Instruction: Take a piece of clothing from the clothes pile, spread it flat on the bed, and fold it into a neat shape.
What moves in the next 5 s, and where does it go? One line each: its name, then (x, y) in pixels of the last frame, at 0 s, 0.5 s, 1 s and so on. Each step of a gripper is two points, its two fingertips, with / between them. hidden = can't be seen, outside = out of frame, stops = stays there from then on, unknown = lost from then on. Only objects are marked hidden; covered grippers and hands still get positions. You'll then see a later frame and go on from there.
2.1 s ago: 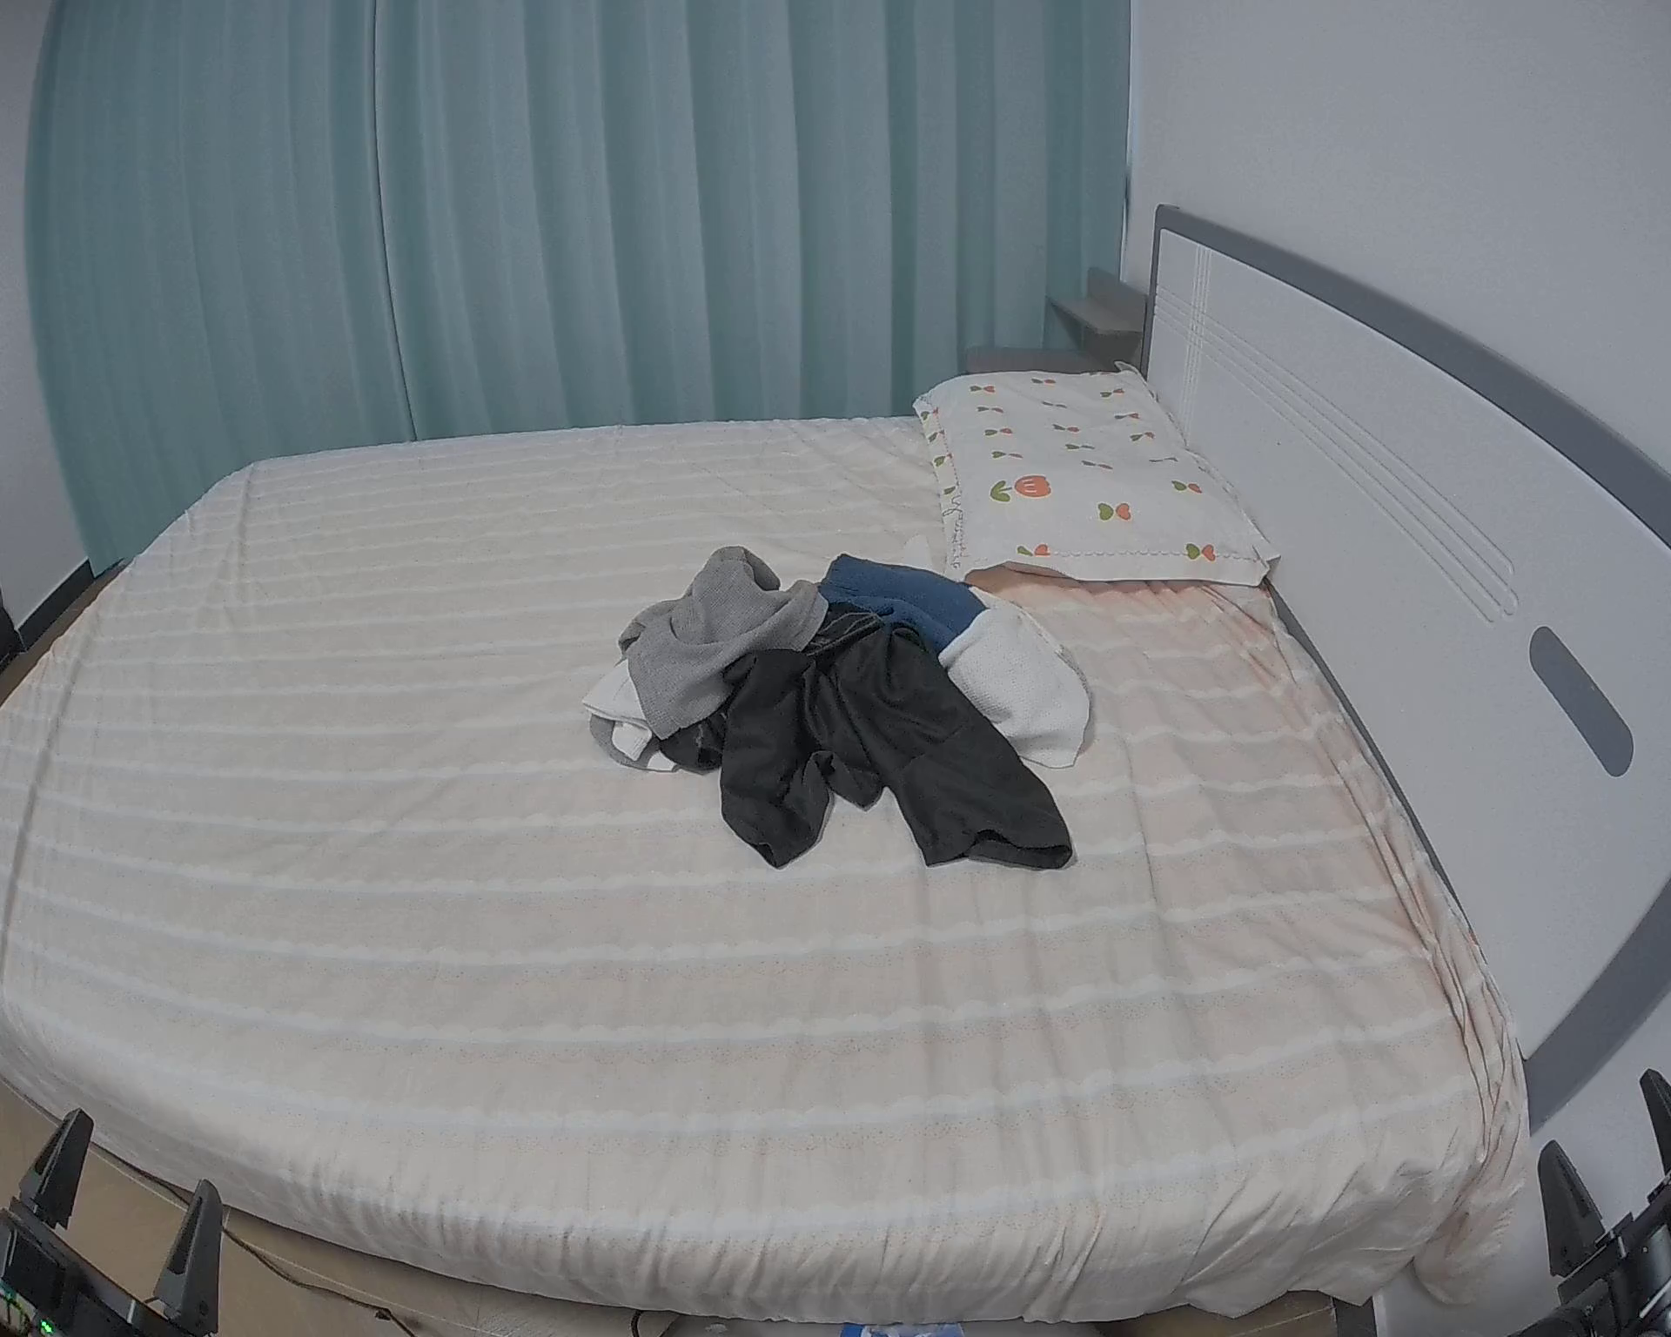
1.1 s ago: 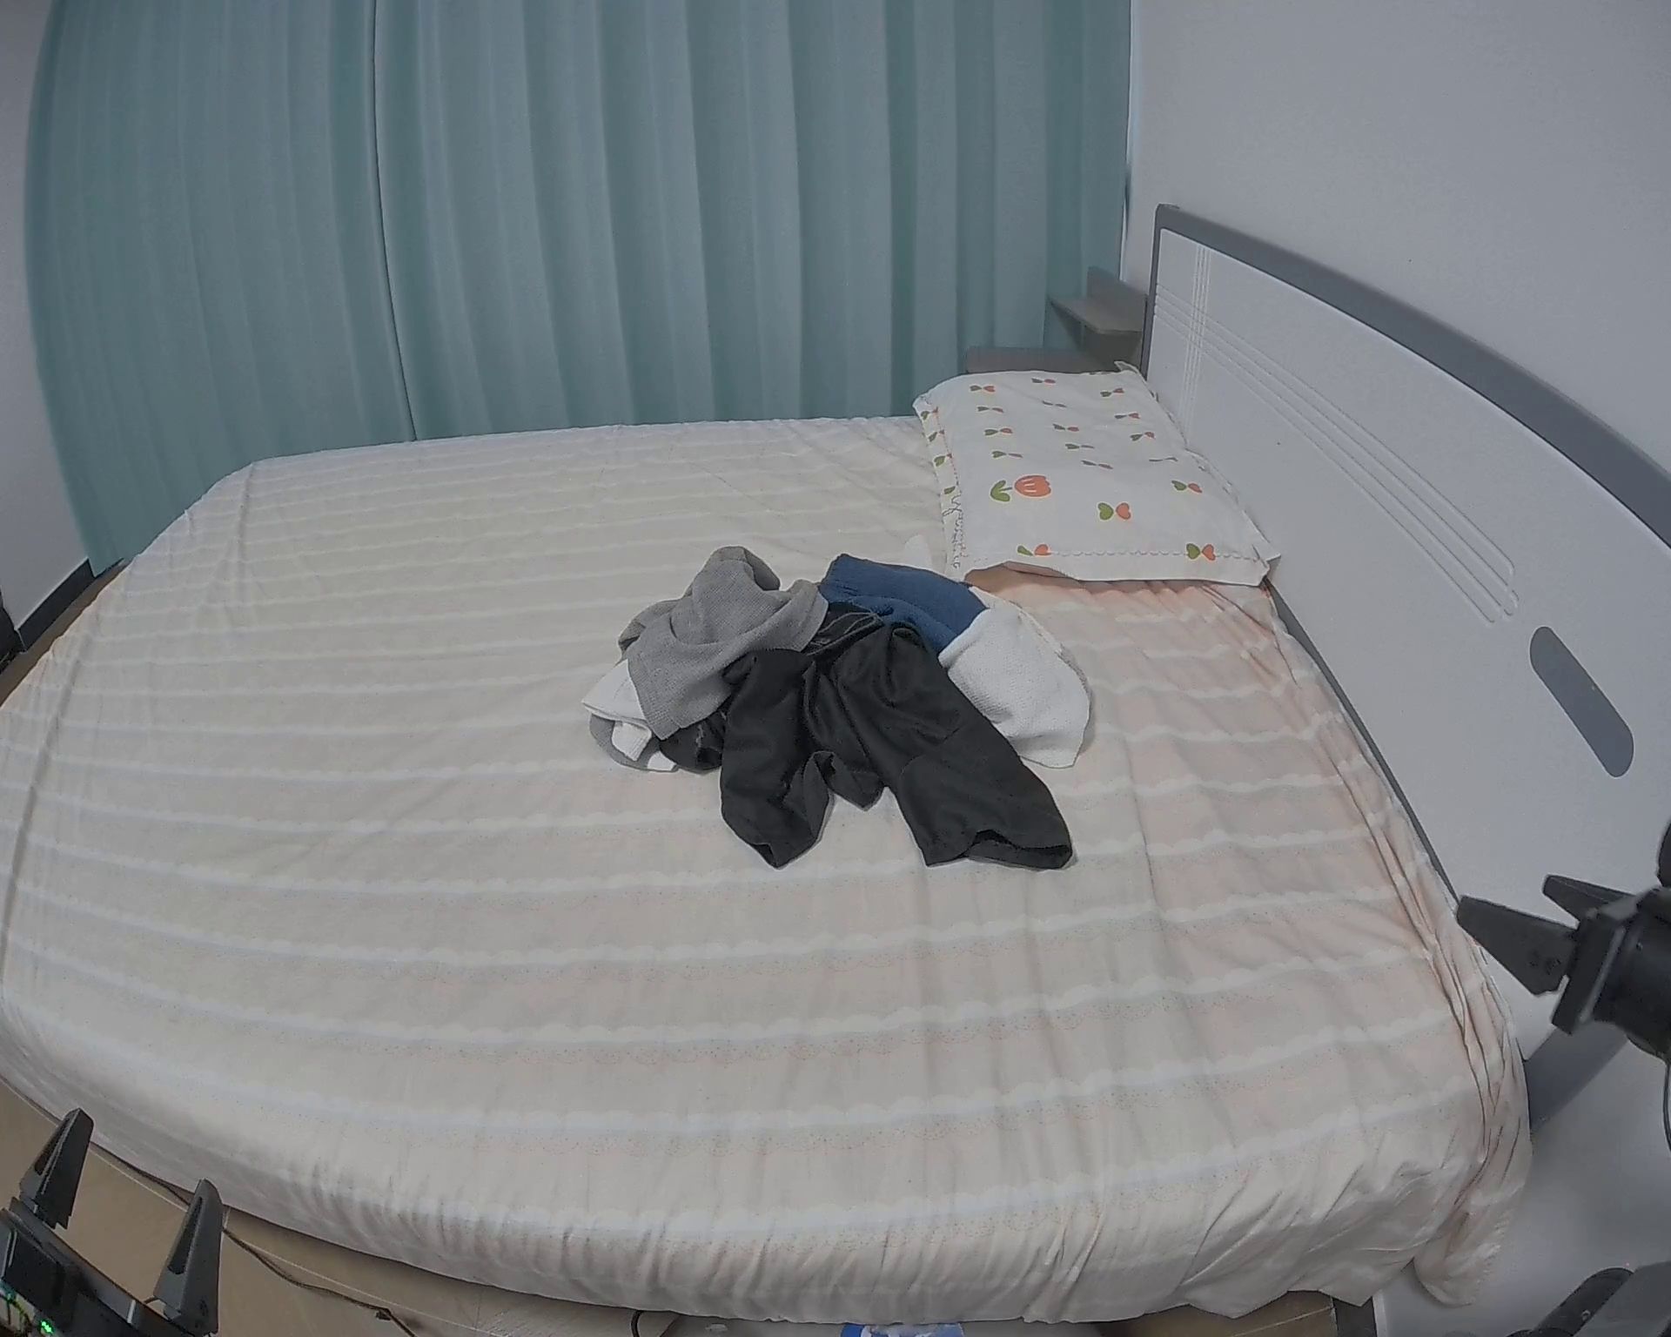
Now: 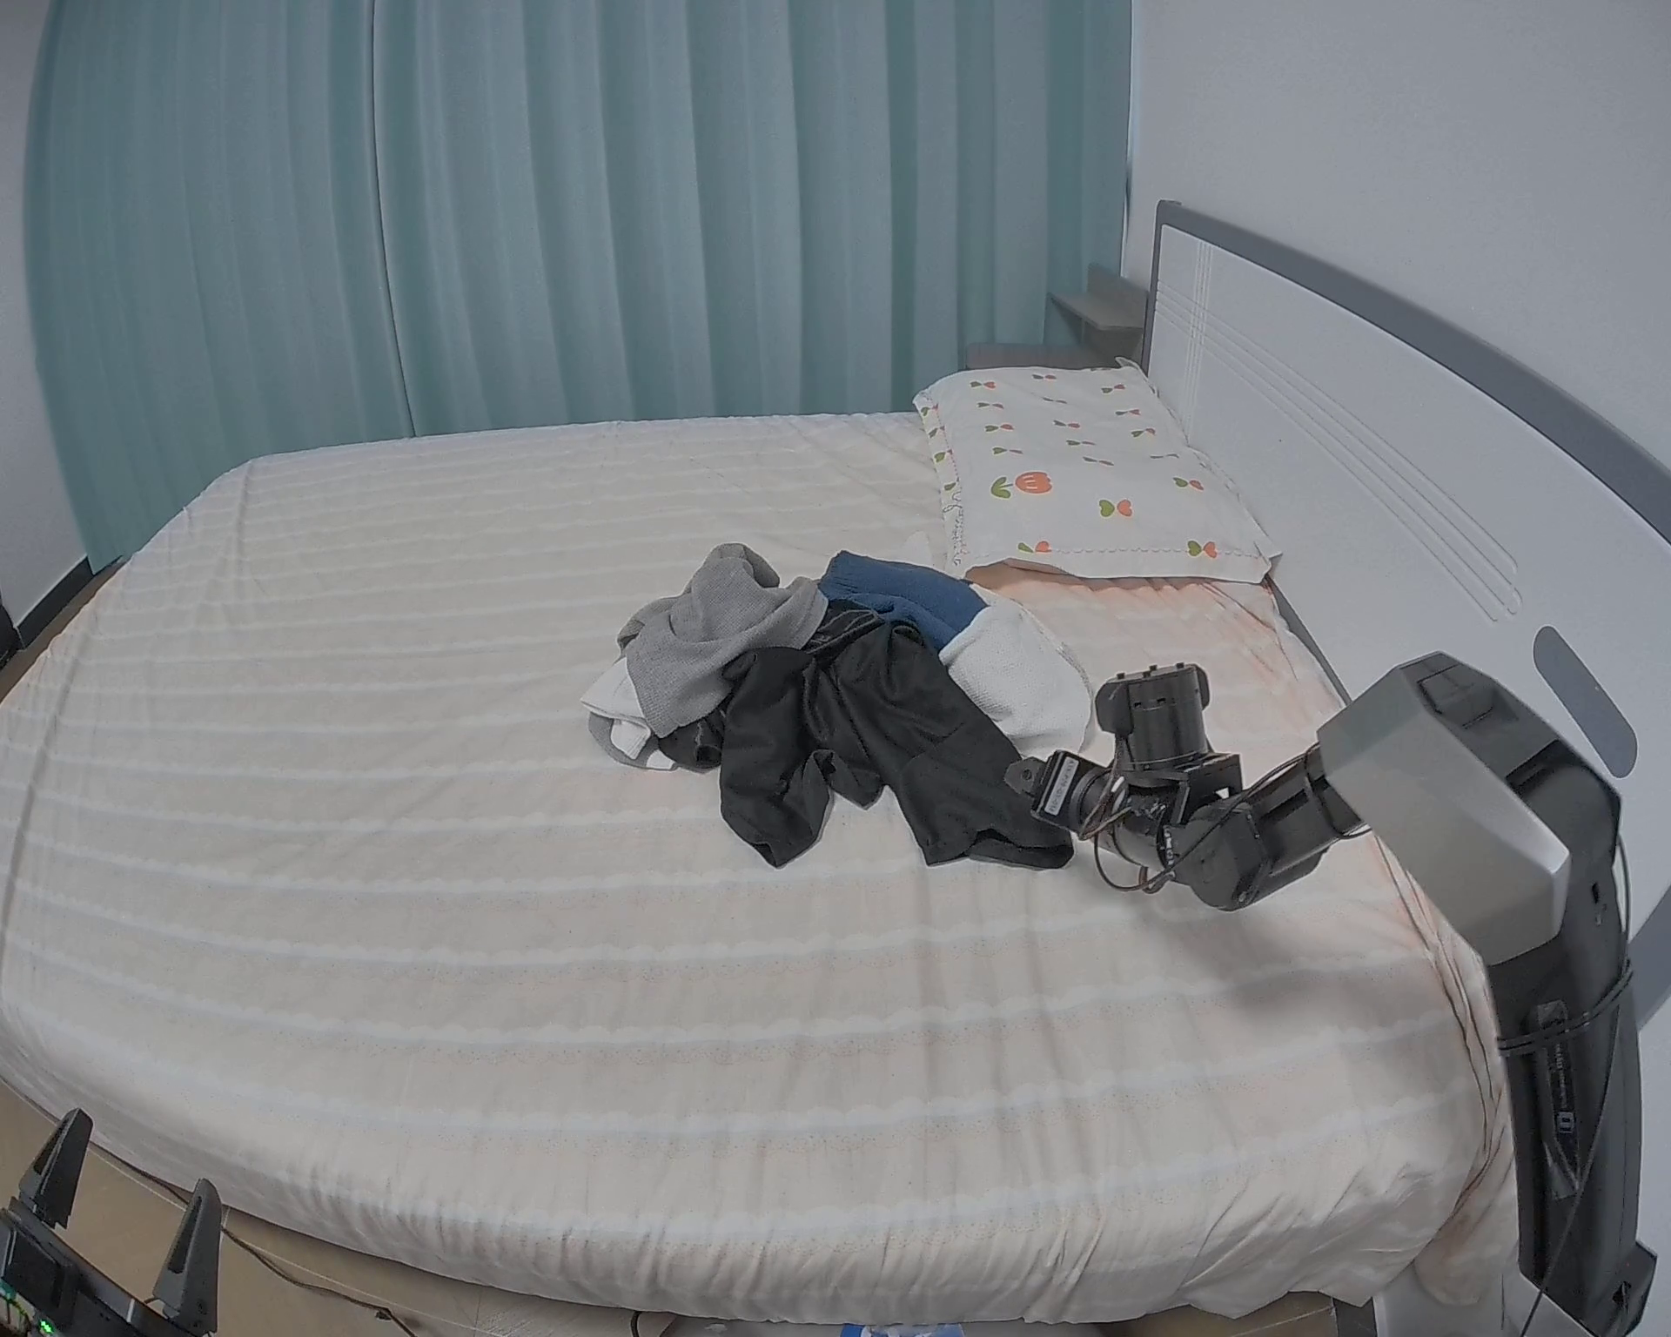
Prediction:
black T-shirt: (877, 736) (877, 736) (877, 736) (882, 741) (915, 772) (974, 839) (987, 874) (989, 873) (991, 871) (994, 868) (1016, 847)
robot's left gripper: (86, 1114)/(205, 1183) (86, 1114)/(205, 1183) (86, 1114)/(206, 1183) (86, 1114)/(204, 1182) (85, 1114)/(204, 1182) (24, 1034)/(120, 1124) (155, 909)/(263, 978) (462, 917)/(596, 957) (683, 913)/(818, 954) (756, 900)/(880, 941) (759, 853)/(878, 869)
robot's right gripper: (1020, 762)/(1114, 803) (992, 780)/(1078, 828) (997, 783)/(1054, 816) (1031, 804)/(1036, 808) (1059, 765)/(1064, 770) (1172, 698)/(1175, 706) (1183, 753)/(1185, 760) (1179, 761)/(1181, 768) (1190, 740)/(1193, 747) (1209, 709)/(1211, 716) (1248, 628)/(1250, 636)

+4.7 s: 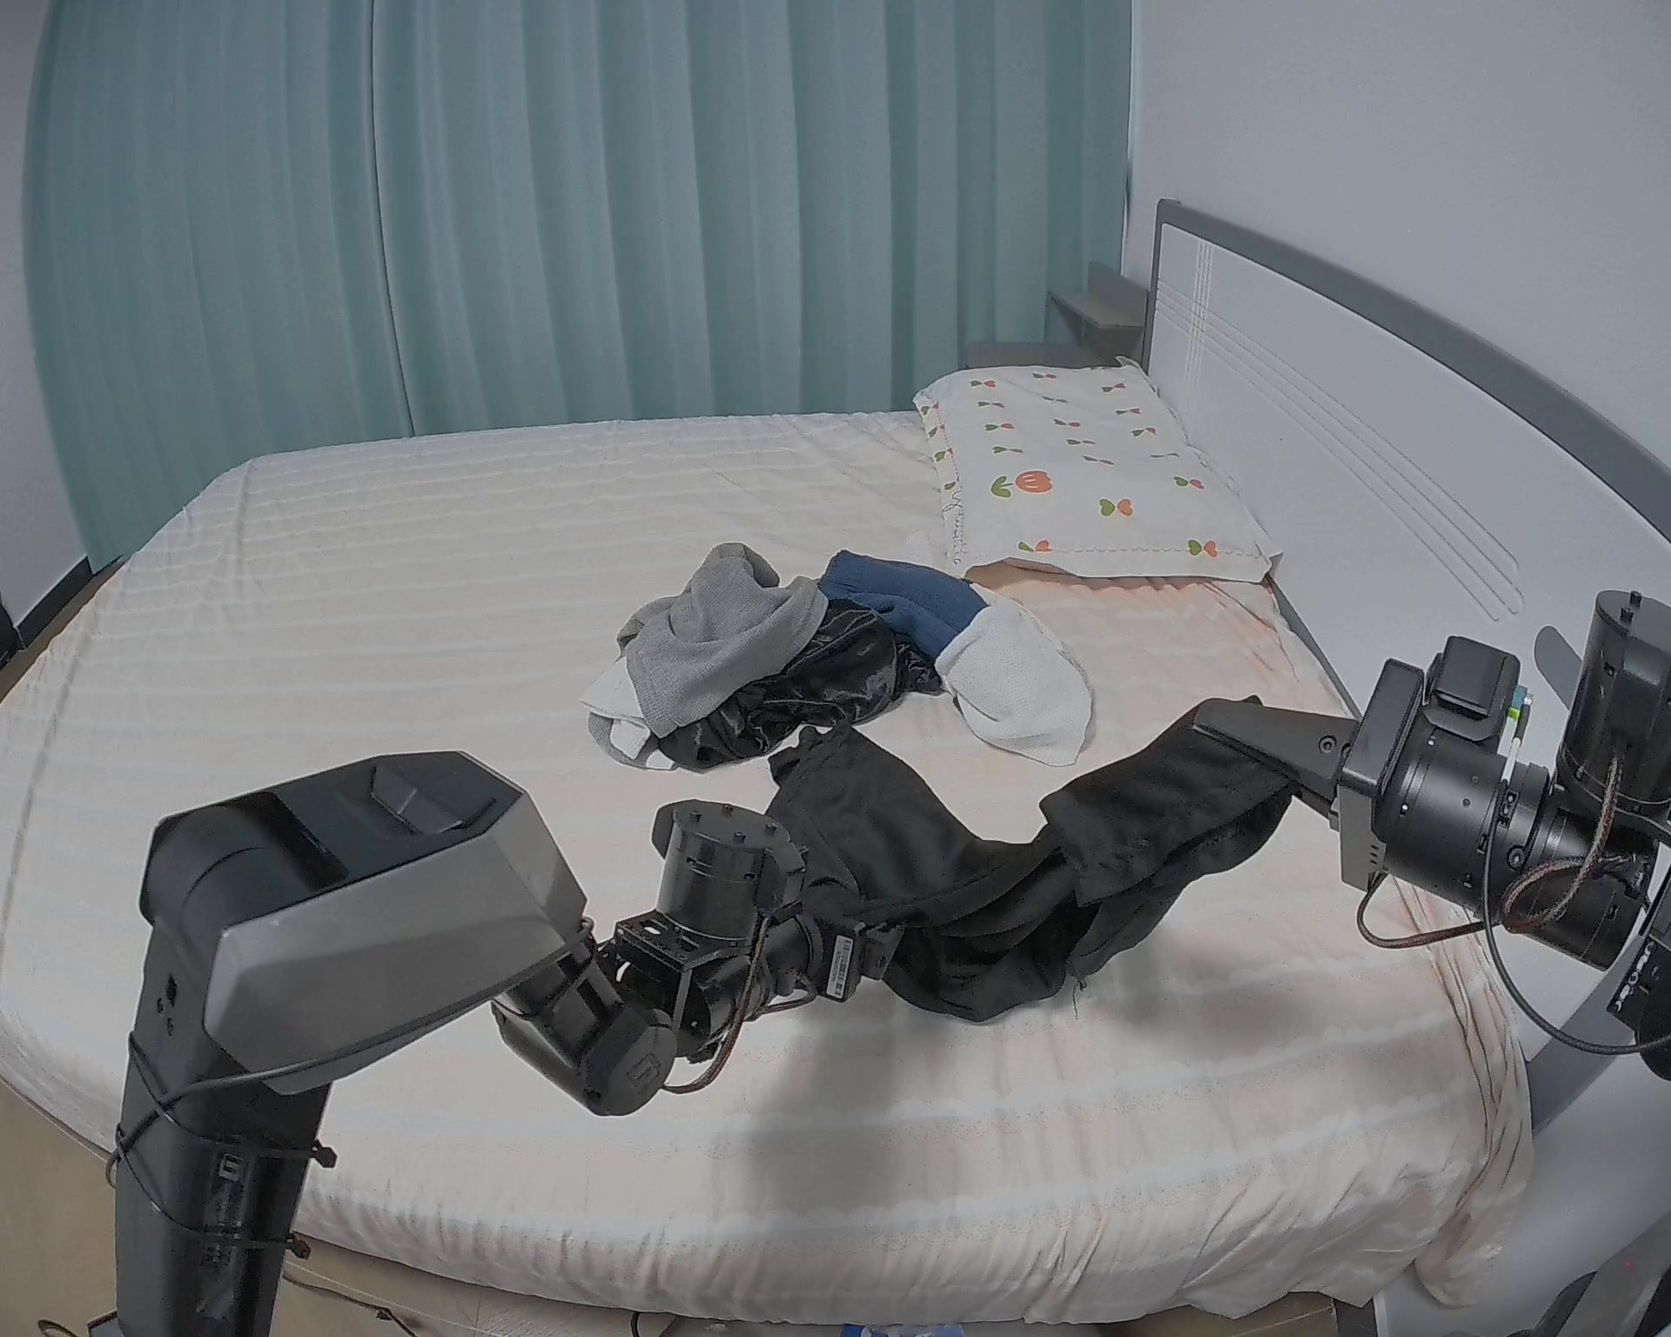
black T-shirt: (997, 864) (1029, 836) (1026, 838) (998, 861) (978, 843) (953, 867) (937, 889) (938, 874) (938, 859) (951, 858) (968, 853)
robot's left gripper: (770, 883)/(890, 919) (750, 822)/(866, 824) (775, 855)/(794, 854) (771, 839)/(779, 837) (705, 813)/(711, 806) (716, 824)/(720, 815) (706, 831)/(711, 822) (706, 827)/(710, 818) (691, 812)/(695, 803) (683, 802)/(687, 793) (671, 785)/(675, 776)
robot's right gripper: (1214, 695)/(1217, 703) (1267, 595)/(1269, 604) (1262, 608)/(1263, 616) (1211, 657)/(1213, 664) (1197, 540)/(1198, 548) (1142, 659)/(1143, 665) (1146, 693)/(1149, 699) (1175, 685)/(1177, 691) (1178, 677)/(1181, 683) (1178, 670)/(1181, 676) (1190, 644)/(1193, 650)

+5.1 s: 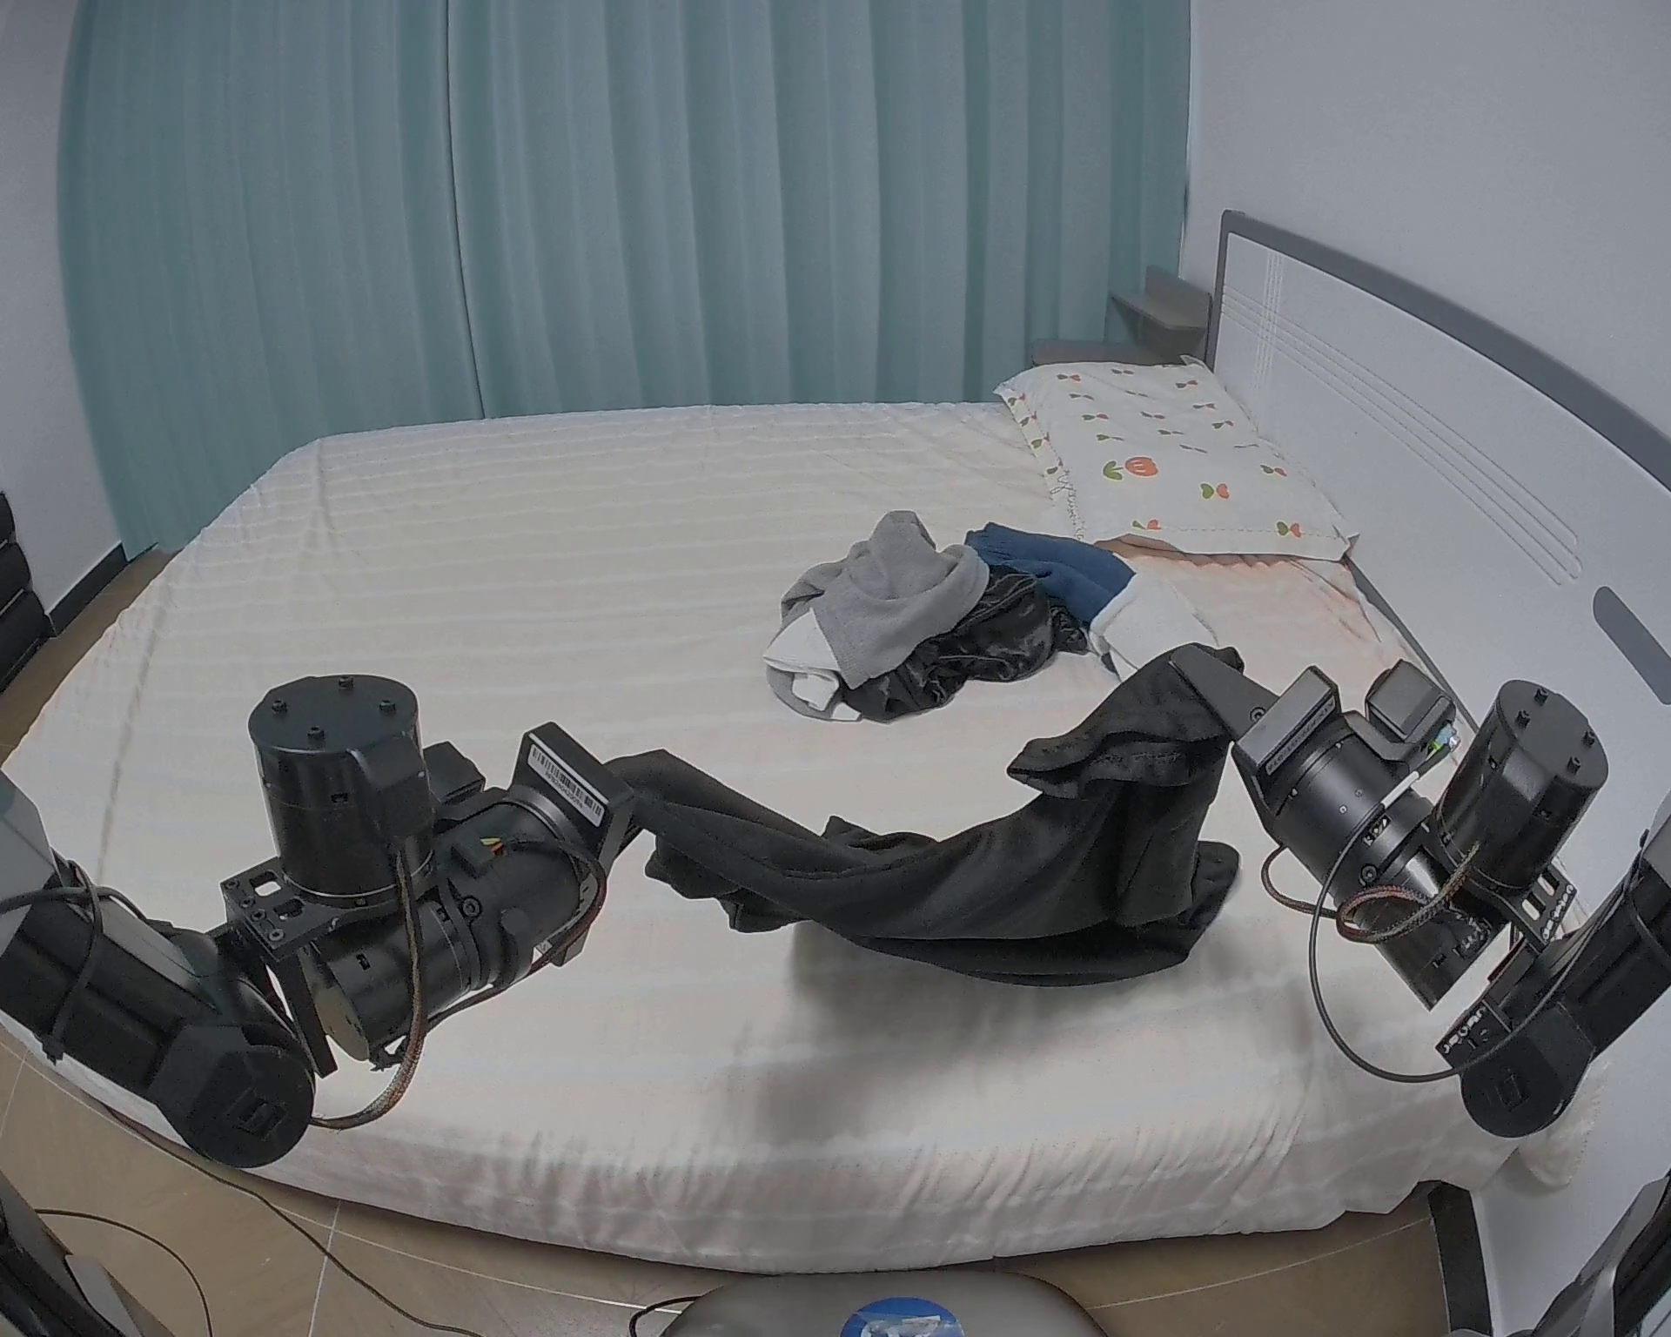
black T-shirt: (971, 851) (997, 861) (1021, 871) (1038, 882) (1042, 894) (1039, 914) (1041, 914) (1029, 856) (991, 769) (962, 716) (966, 796)
robot's left gripper: (668, 782)/(672, 773) (664, 780)/(667, 771) (657, 773)/(661, 763) (656, 772)/(660, 762) (652, 767)/(655, 757) (654, 773)/(658, 764) (683, 822)/(688, 814) (649, 751)/(654, 741) (542, 529)/(546, 517) (584, 541)/(588, 532) (656, 573)/(660, 565)
robot's right gripper: (1193, 642)/(1195, 649) (1211, 625)/(1214, 632) (1212, 608)/(1214, 615) (1214, 598)/(1216, 605) (1212, 595)/(1214, 602) (1209, 608)/(1211, 615) (1207, 642)/(1210, 649) (1290, 508)/(1291, 516) (1442, 173)/(1444, 183) (1349, 280)/(1353, 288) (1276, 359)/(1280, 365)

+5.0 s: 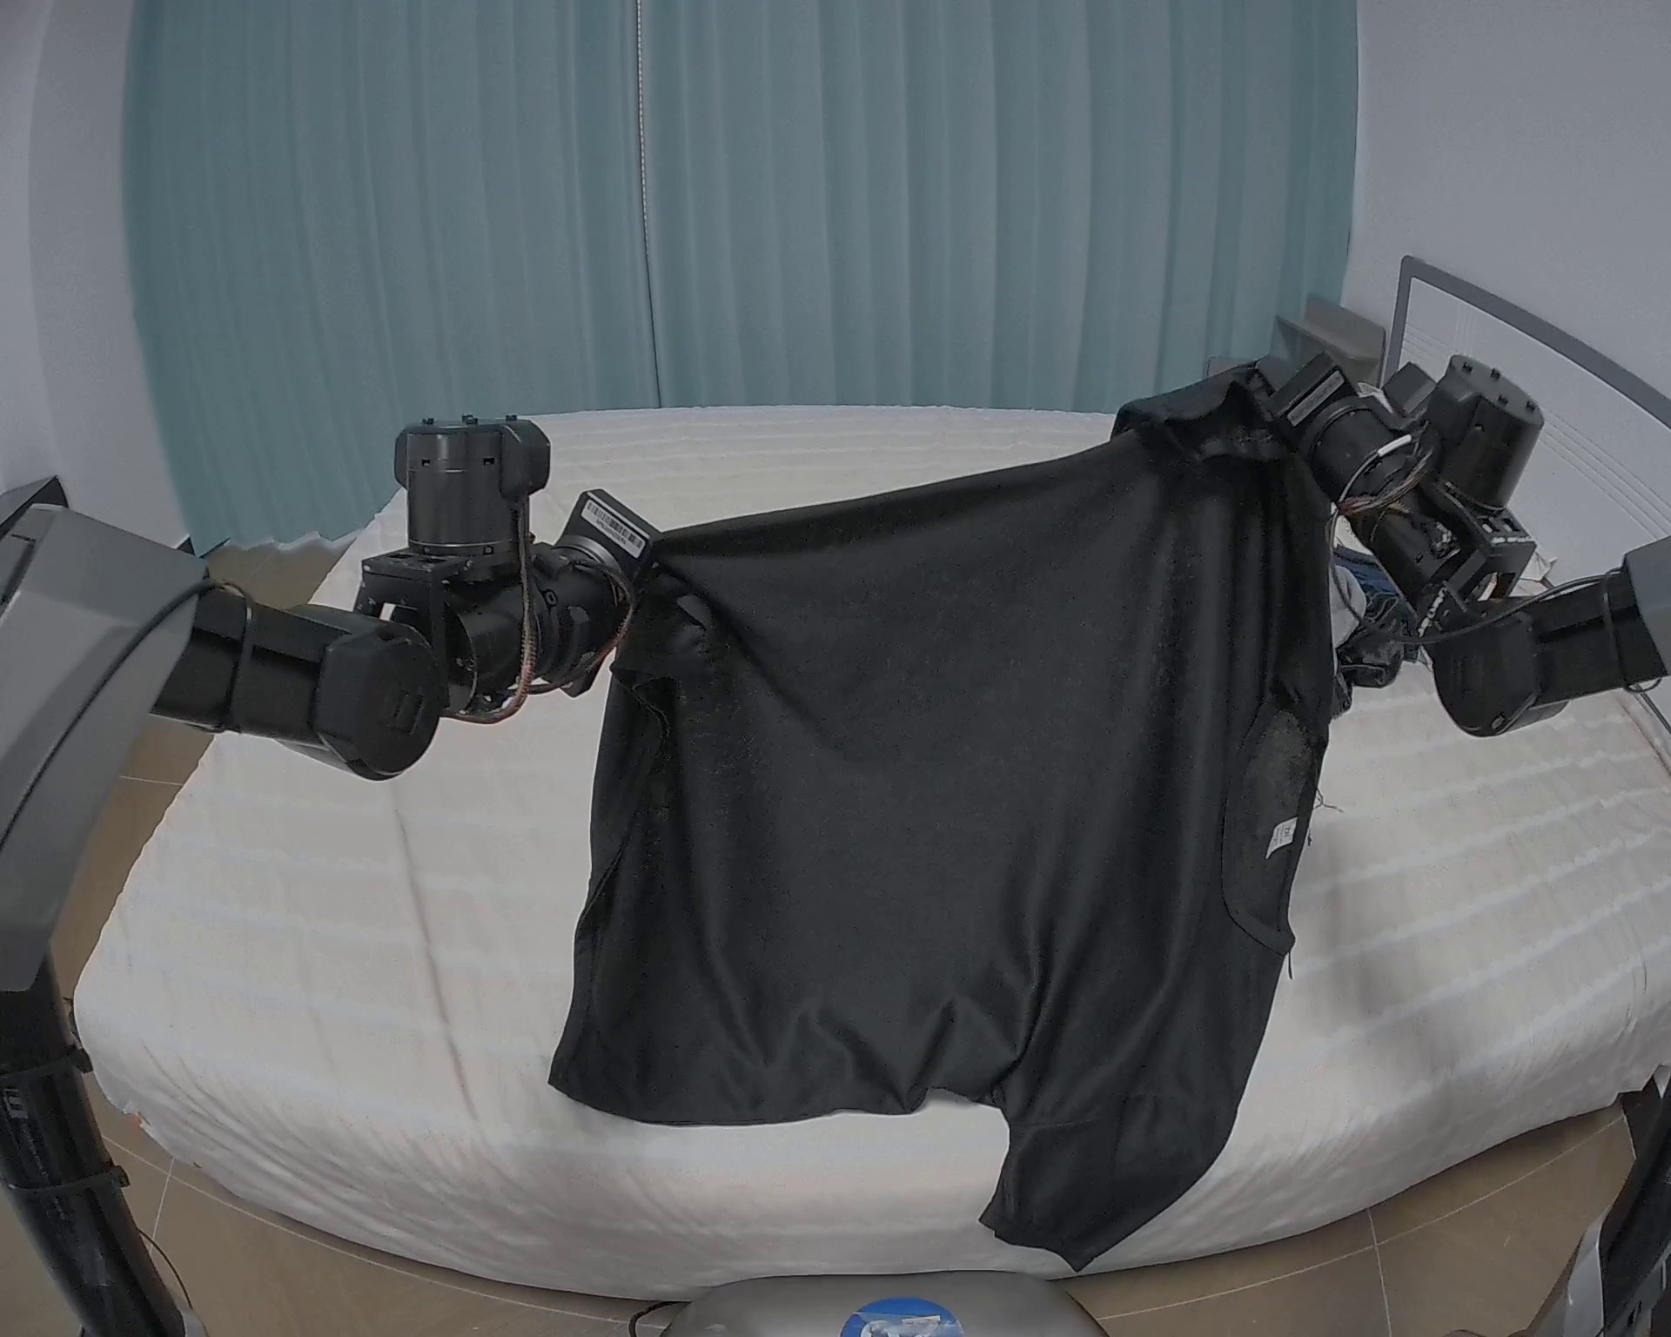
black T-shirt: (966, 796) (950, 914) (948, 979) (948, 979) (948, 979) (948, 979) (940, 948) (936, 914) (935, 901) stops
robot's left gripper: (656, 573)/(660, 565) (702, 706)/(706, 699) (677, 862)/(744, 772) (619, 871)/(683, 779) (617, 903)/(682, 803) (579, 981)/(644, 882) (558, 1028)/(622, 930) (557, 1021)/(626, 927) (548, 1022)/(622, 936) (560, 1013)/(635, 928) (559, 1012)/(644, 942)
robot's right gripper: (1276, 359)/(1280, 365) (1188, 537)/(1193, 541) (1122, 678)/(1194, 733) (1174, 744)/(1240, 809) (1176, 813)/(1230, 894) (1172, 857)/(1227, 937) (1177, 929)/(1243, 994) (1174, 947)/(1241, 1010) stops

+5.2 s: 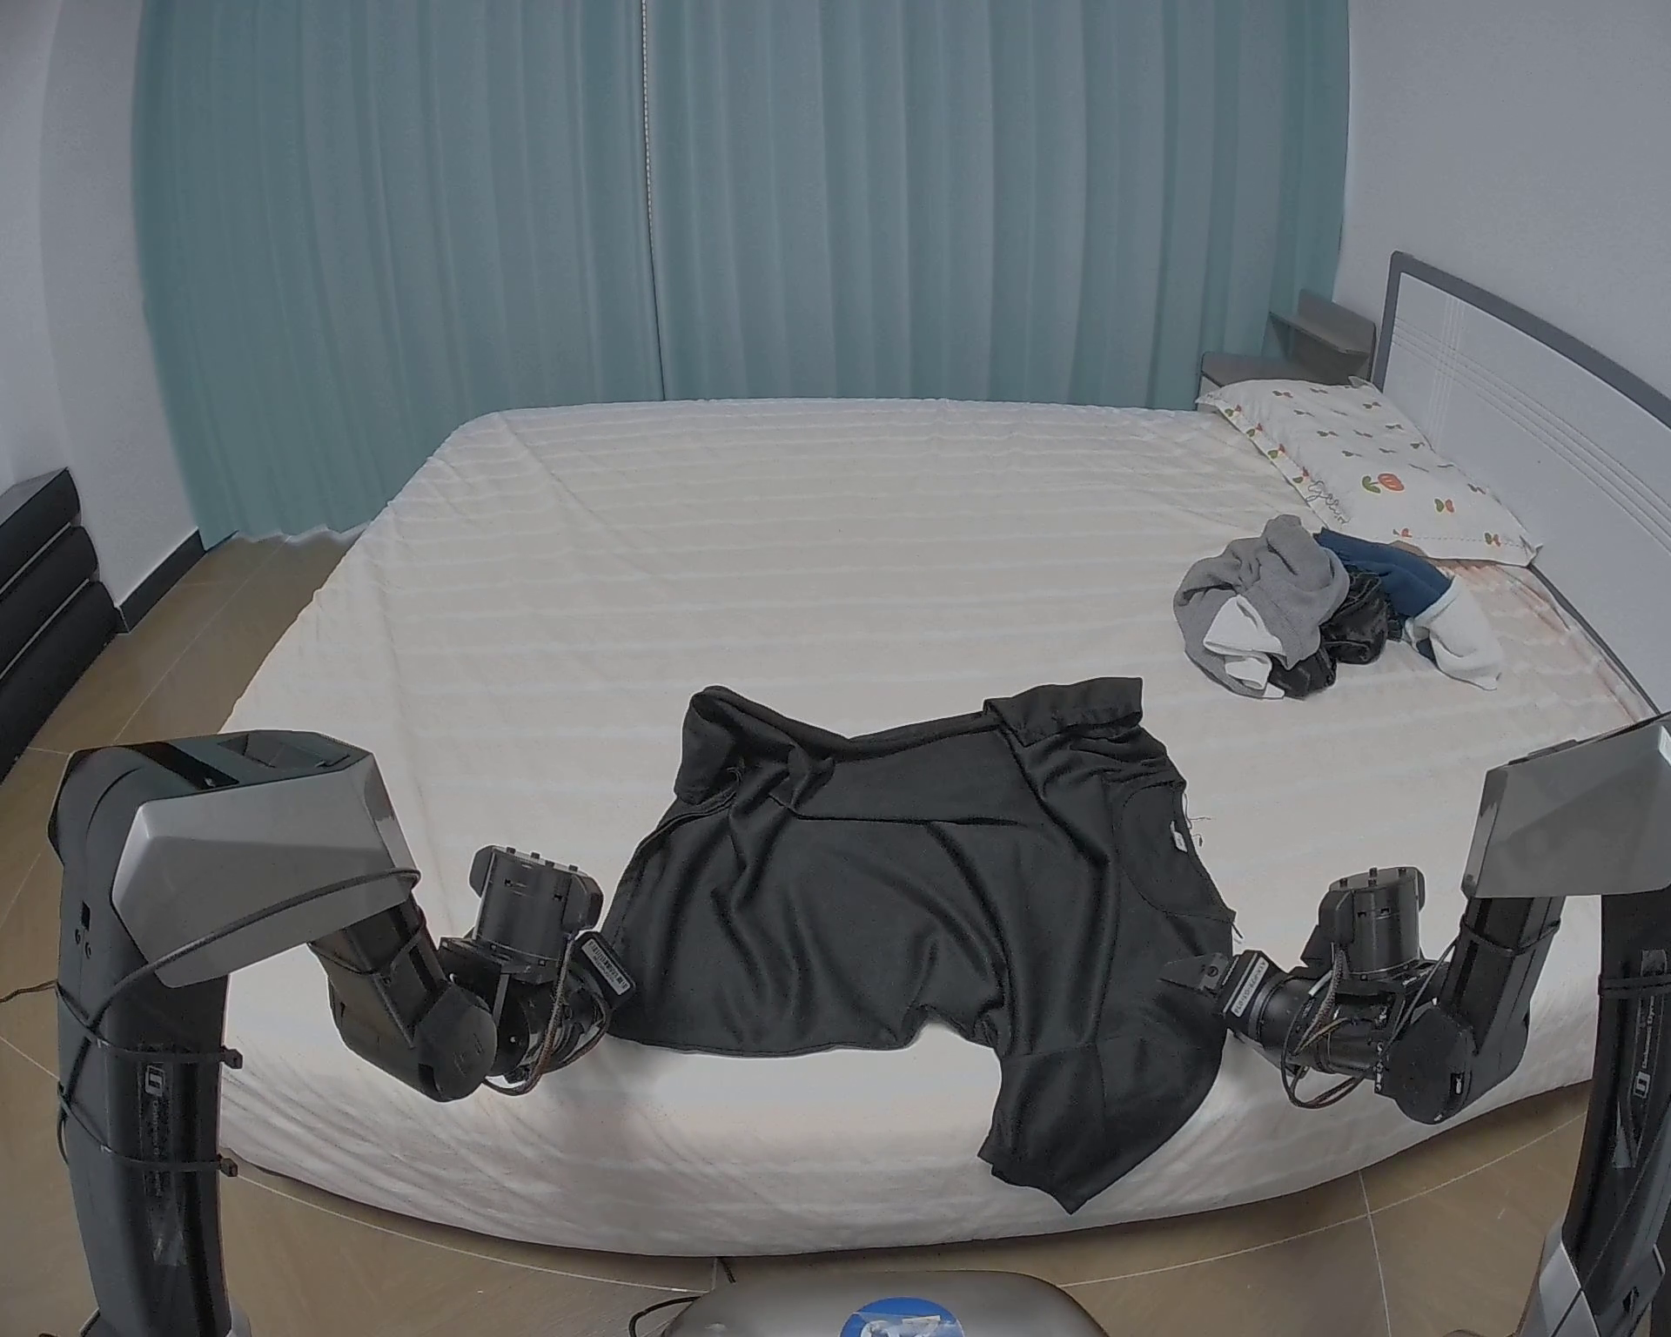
black T-shirt: (935, 901) (935, 901) (940, 901) (953, 913) (955, 927) (947, 932) (945, 932) (946, 945) (951, 999) (953, 1016) (953, 1016)
robot's left gripper: (581, 1003)/(617, 973) (587, 998)/(593, 993) (572, 1017)/(578, 1013) (545, 1074)/(552, 1071) (539, 1086)/(545, 1083) (501, 1094)/(607, 1046) (517, 1009)/(598, 925) (530, 993)/(603, 904) (538, 988)/(609, 895) (585, 970)/(659, 882) (598, 923)/(671, 842)
robot's right gripper: (1170, 961)/(1240, 1019) (1170, 987)/(1216, 1019) (1242, 1007)/(1247, 1009) (1321, 972)/(1325, 973) (1319, 980)/(1322, 982) (1270, 951)/(1333, 992) (1295, 815)/(1330, 894) (1274, 832)/(1310, 910) (1273, 834)/(1307, 914) stops

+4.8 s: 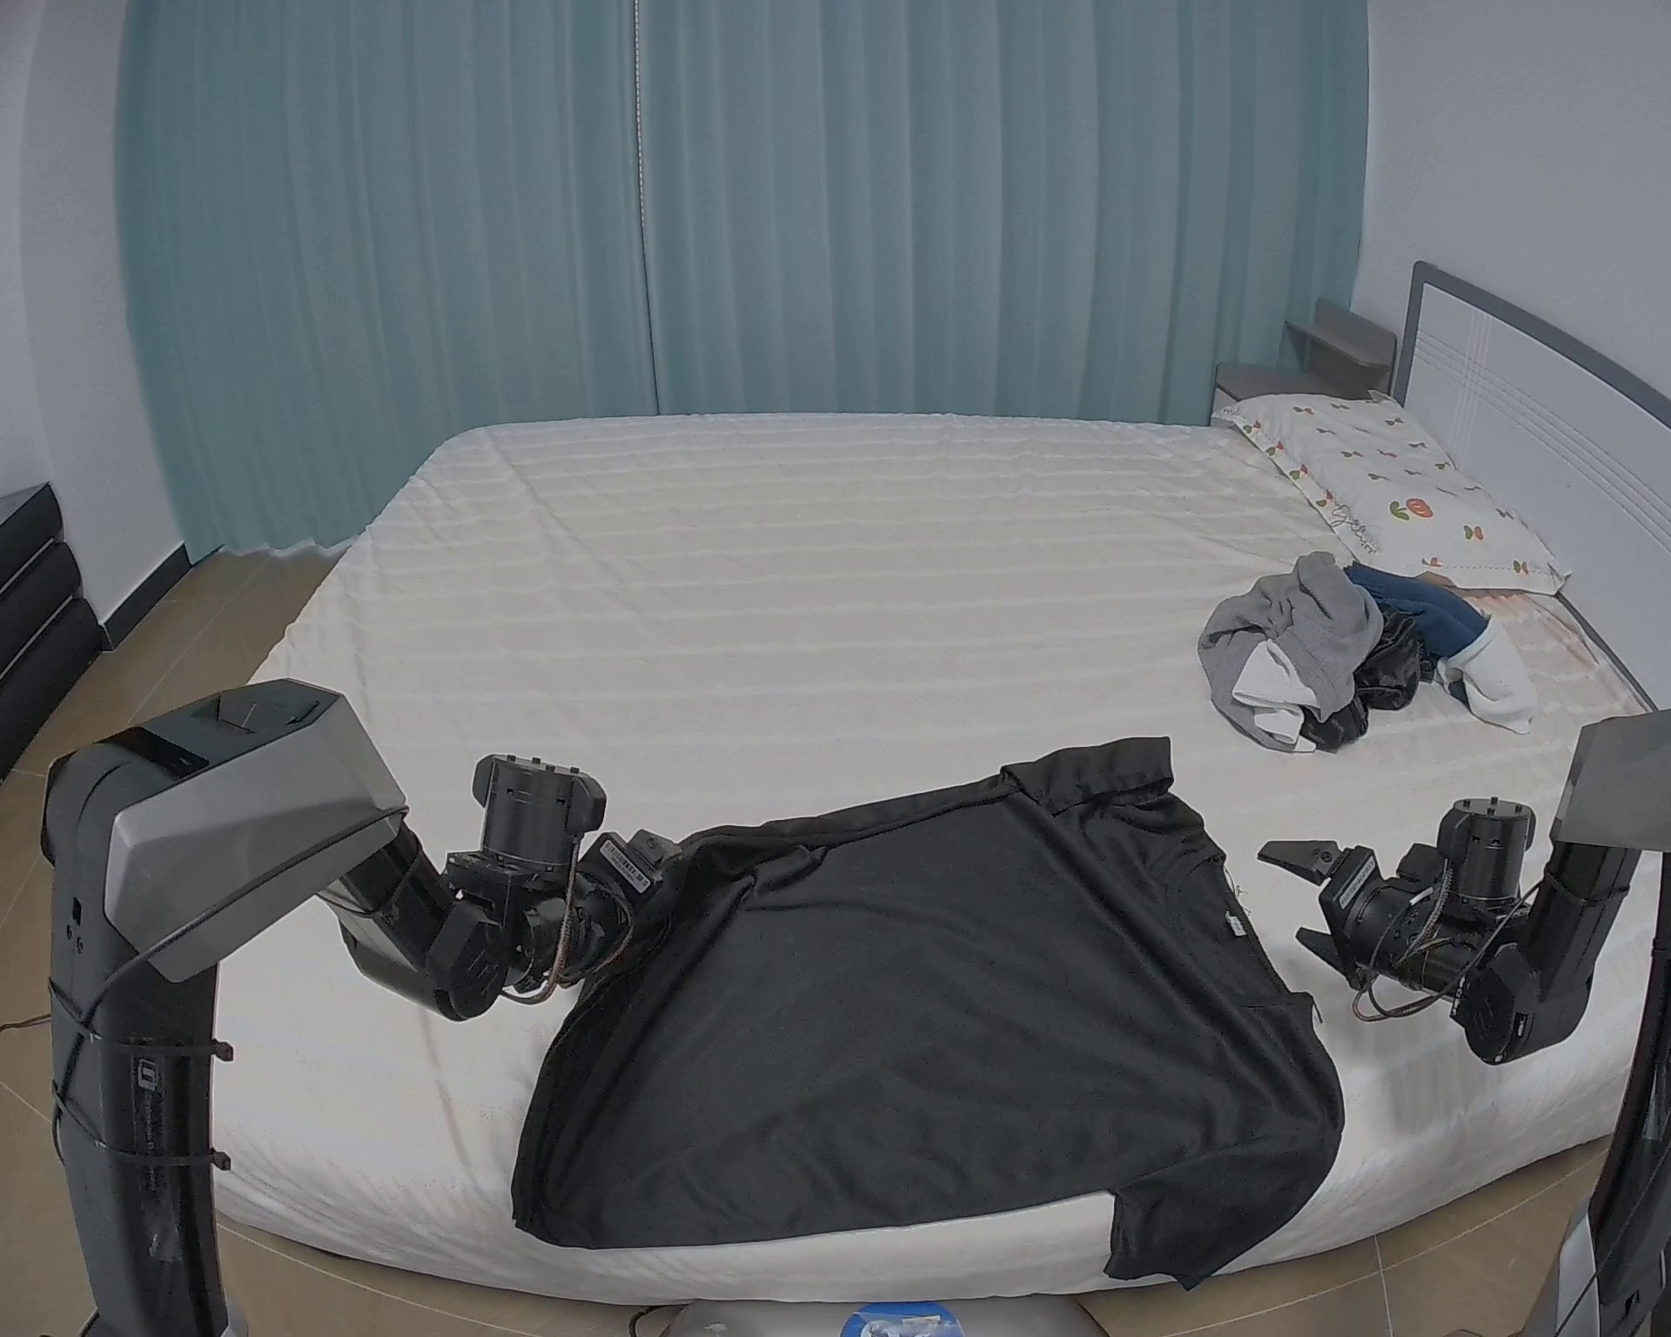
robot's left gripper: (598, 935)/(671, 851) (603, 922)/(673, 843) (616, 856)/(620, 852) (574, 779)/(578, 775) (549, 775)/(553, 770) (512, 807)/(563, 740) (492, 849)/(543, 762) (510, 891)/(554, 796) (533, 924)/(581, 831) stops
robot's right gripper: (1270, 841)/(1304, 922) (1266, 844)/(1300, 924) (1266, 845)/(1300, 925) (1265, 846)/(1298, 927) (1262, 849)/(1297, 929) (1262, 841)/(1295, 921) (1230, 800)/(1273, 882) (1190, 743)/(1242, 808) (1146, 759)/(1202, 806) (1194, 757)/(1197, 760) (1181, 716)/(1218, 758)

